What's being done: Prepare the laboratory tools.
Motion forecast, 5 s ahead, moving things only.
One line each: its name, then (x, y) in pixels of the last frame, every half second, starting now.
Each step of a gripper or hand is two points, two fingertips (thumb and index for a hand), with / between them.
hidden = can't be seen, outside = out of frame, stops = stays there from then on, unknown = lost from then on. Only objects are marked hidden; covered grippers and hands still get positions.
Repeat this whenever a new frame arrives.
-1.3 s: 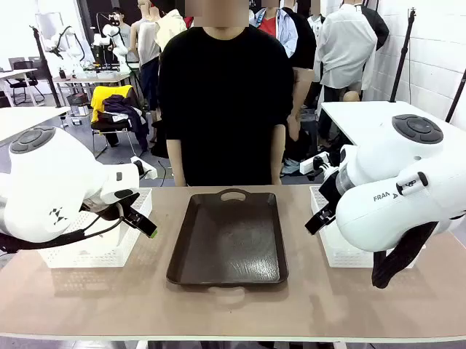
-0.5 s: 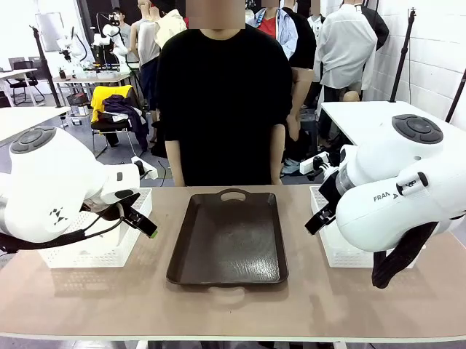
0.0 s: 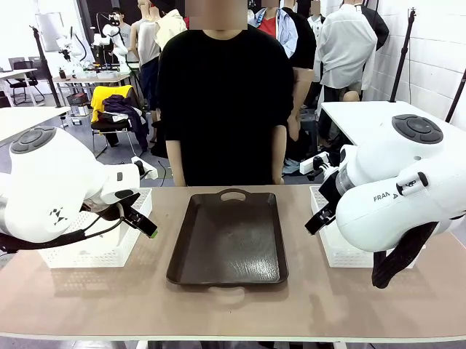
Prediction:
hand on the right: (275, 193)/(277, 204) (276, 193)/(279, 204) (277, 193)/(280, 204) (279, 193)/(282, 204) (278, 193)/(281, 204) (282, 191)/(286, 202) (287, 187)/(293, 199) (303, 174)/(313, 184) (319, 160)/(332, 170) (322, 155)/(336, 167) (316, 156)/(331, 173)
robot's left gripper: (153, 234)/(131, 220) (148, 210)/(124, 197) (138, 176)/(117, 175) (109, 164)/(101, 177) (110, 172)/(100, 186) (106, 162)/(103, 184) (58, 139)/(73, 175) (66, 151)/(75, 185) stops
robot's right gripper: (334, 215)/(310, 233) (332, 202)/(309, 219) (354, 185)/(338, 190) (363, 187)/(358, 178) (357, 195)/(351, 184) (363, 194)/(364, 175) (395, 175)/(407, 145) (395, 178)/(404, 148) stops

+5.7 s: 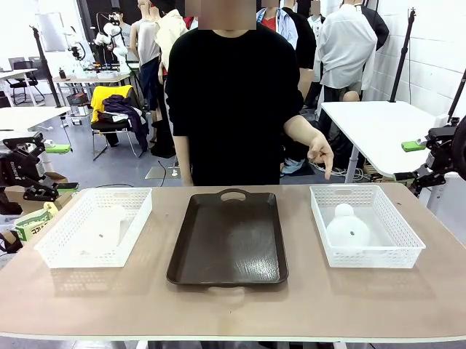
hand on the right: (310, 156)/(328, 179) (307, 156)/(324, 179) (305, 156)/(322, 177) (303, 155)/(321, 176) (304, 155)/(322, 175) (306, 155)/(324, 176) (307, 155)/(326, 175) (305, 156)/(324, 177) (305, 156)/(323, 178) (303, 160)/(312, 174) (285, 182)/(293, 190)
robot's right gripper: (395, 178)/(401, 148) (380, 161)/(363, 140) (361, 182)/(334, 171) (359, 185)/(332, 174) (362, 185)/(334, 174) (404, 180)/(367, 175) (395, 188)/(358, 190) (370, 201)/(337, 197) (367, 211)/(334, 207) (362, 217)/(330, 212) (360, 216)/(329, 212)

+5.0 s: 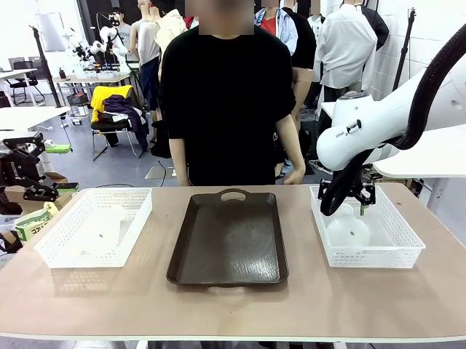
translucent conical flask with white cap: (347, 228) (347, 228) (348, 228) (349, 228) (350, 228) (350, 228) (350, 228) (358, 221) (379, 196) (387, 182) (385, 181)
hand on the left: (189, 193)/(186, 204) (189, 193)/(186, 204) (190, 193)/(186, 203) (193, 191)/(189, 202) (198, 189)/(194, 200) (203, 187)/(199, 198) (205, 186)/(200, 197) (205, 185)/(201, 196) (205, 185)/(201, 196) (205, 184)/(201, 193) (208, 174)/(202, 185)
hand on the right: (285, 182)/(293, 190) (283, 185)/(288, 195) (281, 188)/(285, 199) (284, 187)/(288, 199) (288, 186)/(292, 198) (292, 185)/(296, 198) (293, 185)/(297, 198) (295, 185)/(299, 198) (295, 185)/(299, 198) (294, 185)/(298, 198) (289, 185)/(293, 198)
robot's right gripper: (360, 216)/(329, 212) (359, 217)/(328, 213) (359, 222)/(337, 219) (357, 223)/(340, 221) (359, 223)/(341, 222) (358, 223)/(341, 222) (358, 223)/(341, 222) (366, 215)/(348, 213) (386, 185)/(365, 182) (387, 165)/(365, 162) (386, 163)/(364, 161)

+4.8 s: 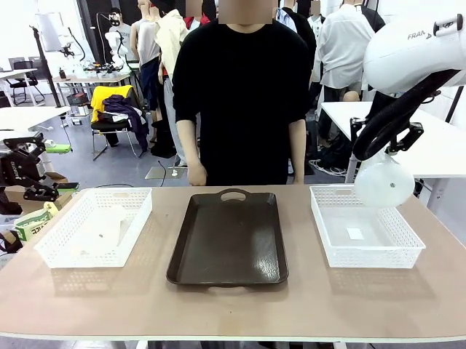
translucent conical flask with white cap: (384, 180) (386, 181) (387, 181) (377, 174) (341, 168) (292, 166) (255, 181) (242, 200) (240, 205) stops
hand on the left: (206, 177)/(202, 186) (212, 170)/(202, 183) (218, 174)/(207, 192) (218, 176)/(206, 195) (215, 175)/(203, 193) (214, 176)/(200, 193) (202, 172)/(190, 181) (197, 169)/(178, 172) (199, 169)/(174, 170) stops
hand on the right: (293, 185)/(297, 198) (284, 186)/(287, 198) (279, 185)/(283, 198) (280, 186)/(284, 198) (281, 186)/(285, 198) stops
robot's right gripper: (383, 163)/(361, 160) (387, 163)/(365, 161) (387, 163)/(365, 161) (385, 162)/(363, 160) (324, 136)/(305, 137) (267, 141)/(250, 146) (232, 168)/(217, 176) (221, 192)/(207, 199) stops

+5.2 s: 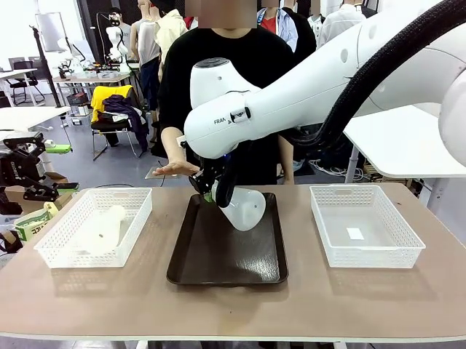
translucent conical flask with white cap: (240, 205) (240, 205) (240, 205) (240, 205) (240, 205) (240, 204) (240, 199) (232, 191) (223, 190) stops
hand on the left: (198, 172)/(173, 170) (191, 175)/(182, 176) (190, 178)/(186, 194) (188, 177)/(178, 196) (187, 175)/(166, 197) (188, 176)/(163, 195) (185, 165)/(175, 191) (185, 161)/(180, 181) (190, 168)/(186, 178) (194, 174)/(190, 184) (199, 180)/(194, 190)
hand on the right: (284, 185)/(288, 197) (282, 185)/(286, 197) (280, 185)/(284, 197) (278, 185)/(282, 197) (278, 185)/(283, 197) (280, 184)/(284, 197) (283, 184)/(288, 196) (287, 183)/(291, 196) (289, 183)/(293, 196) (291, 183)/(295, 196) (293, 183)/(297, 196)
robot's right gripper: (221, 193)/(208, 201) (221, 193)/(208, 201) (221, 193)/(208, 201) (221, 193)/(208, 201) (221, 193)/(208, 201) (221, 193)/(208, 201) (220, 185)/(208, 194) (211, 181)/(202, 190) (199, 169)/(192, 177) (201, 163)/(195, 171) (201, 164)/(194, 172)

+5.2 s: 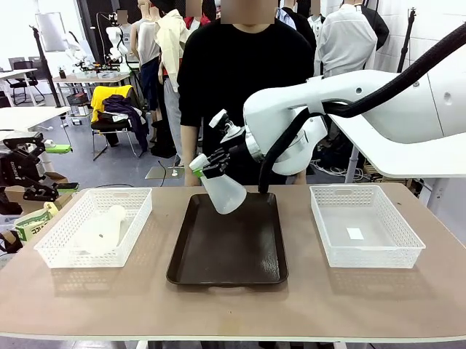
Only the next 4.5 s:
translucent conical flask with white cap: (221, 188) (217, 191) (213, 195) (215, 193) (217, 199) stops
hand on the left: (200, 182)/(195, 193) (202, 183)/(197, 193) (204, 183)/(199, 193) (203, 184)/(199, 194) (203, 184)/(199, 195) (203, 184)/(199, 195) (204, 184)/(199, 195) (200, 186)/(195, 197) (191, 190)/(187, 201) (187, 193)/(183, 204)
hand on the right: (294, 183)/(298, 196) (295, 183)/(298, 196) (295, 183)/(299, 196) (295, 183)/(299, 196) (294, 183)/(298, 196) (294, 183)/(297, 196) (293, 183)/(296, 196) (288, 184)/(292, 197) (282, 186)/(285, 199) (279, 187)/(282, 199)
robot's right gripper: (200, 165)/(194, 173) (203, 156)/(199, 163) (198, 169)/(195, 177) (201, 167)/(198, 174) (206, 172)/(202, 179) (213, 171)/(207, 183) stops

